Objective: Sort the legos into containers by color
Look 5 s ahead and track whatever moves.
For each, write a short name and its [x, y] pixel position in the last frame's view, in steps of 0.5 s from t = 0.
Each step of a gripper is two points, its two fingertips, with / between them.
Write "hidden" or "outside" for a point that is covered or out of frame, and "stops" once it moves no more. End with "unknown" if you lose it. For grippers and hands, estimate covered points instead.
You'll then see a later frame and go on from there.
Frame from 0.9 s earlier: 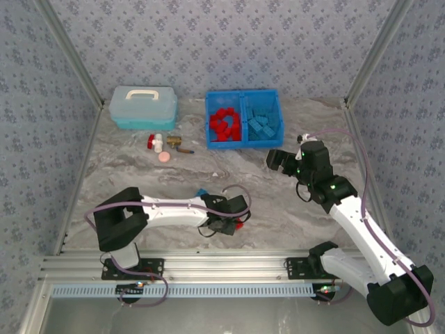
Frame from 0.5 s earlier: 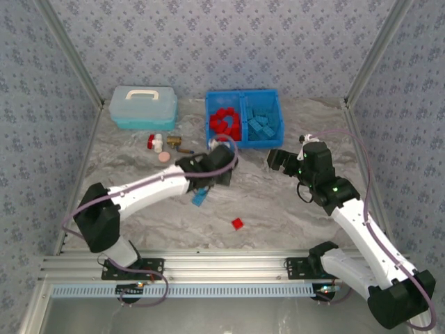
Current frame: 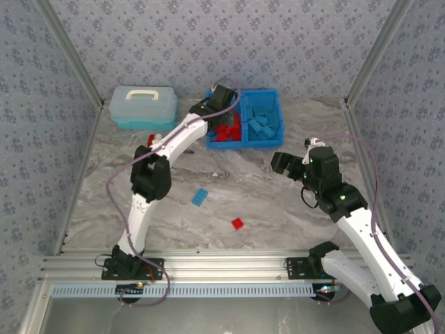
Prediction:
robot's left gripper: [221, 114]/[227, 114] [221, 107]/[231, 108] [220, 136]/[232, 137] [225, 211]/[239, 210] [226, 225]/[246, 217] [230, 228]/[240, 224] [232, 190]/[238, 188] [224, 114]/[230, 114] [214, 113]/[224, 112] [193, 95]/[212, 94] [139, 169]/[167, 168]
robot's right gripper: [277, 156]/[300, 162] [278, 158]/[301, 165] [276, 156]/[299, 163] [270, 152]/[293, 159] [272, 150]/[295, 157] [275, 149]/[298, 156] [275, 149]/[298, 156] [278, 152]/[301, 159] [279, 156]/[302, 163] [249, 168]/[273, 168] [193, 201]/[211, 185]

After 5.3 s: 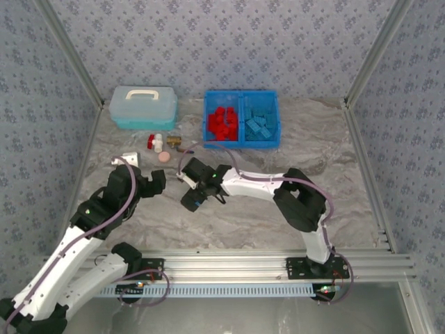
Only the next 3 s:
long blue lego brick: [200, 197] hidden hidden hidden hidden [257, 106] [257, 106]
robot's left gripper: [130, 176]/[158, 172] [132, 176]/[161, 173] [137, 175]/[165, 172] [175, 168]/[196, 175] [186, 167]/[204, 180] [170, 160]/[193, 170] [123, 173]/[149, 172]
robot's right gripper: [189, 202]/[204, 183] [193, 204]/[203, 190] [201, 188]/[211, 178] [253, 110]/[267, 109] [251, 101]/[269, 101] [257, 113]/[280, 113] [298, 169]/[324, 172]

